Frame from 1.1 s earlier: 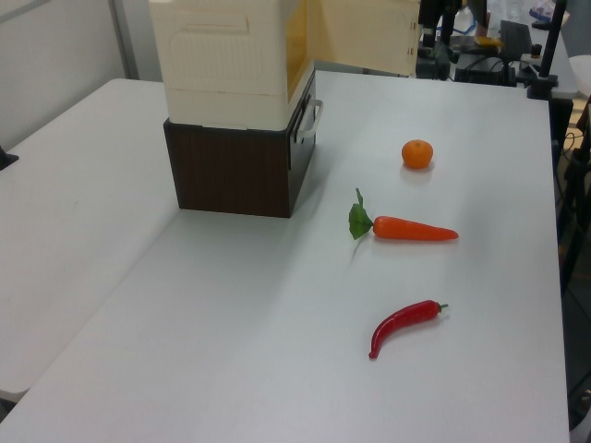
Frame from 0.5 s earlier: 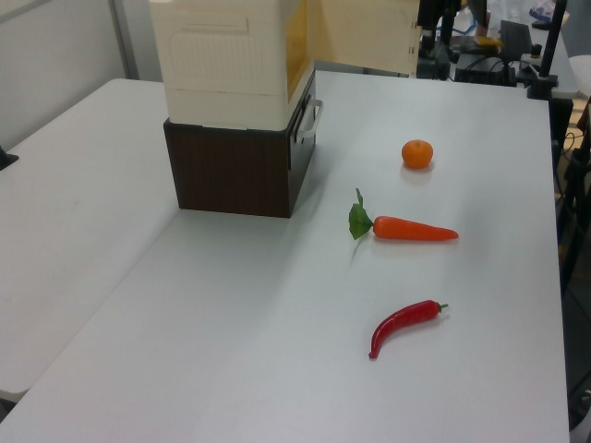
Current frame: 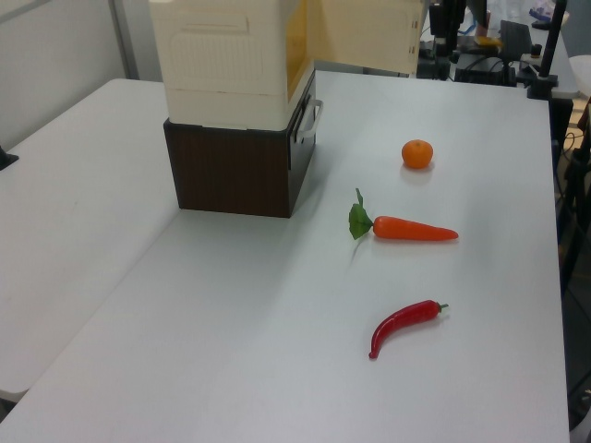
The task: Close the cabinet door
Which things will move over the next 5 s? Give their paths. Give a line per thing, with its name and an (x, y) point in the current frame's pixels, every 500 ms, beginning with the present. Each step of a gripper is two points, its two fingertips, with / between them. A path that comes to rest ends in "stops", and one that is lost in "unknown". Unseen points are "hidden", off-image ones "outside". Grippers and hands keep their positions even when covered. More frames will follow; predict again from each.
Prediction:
cream cabinet door: (366, 25) (366, 25) (366, 25) (362, 28) (344, 38) (317, 44) (302, 45) stops
gripper: (449, 49)/(441, 56) (462, 40)/(462, 40) (455, 22)/(455, 22) (403, 38)/(403, 38) (373, 53)/(373, 53) (322, 71)/(322, 72) (297, 75)/(297, 75) (293, 72)/(293, 72) (326, 91)/(326, 91) (399, 81)/(397, 82) (438, 71)/(424, 81)

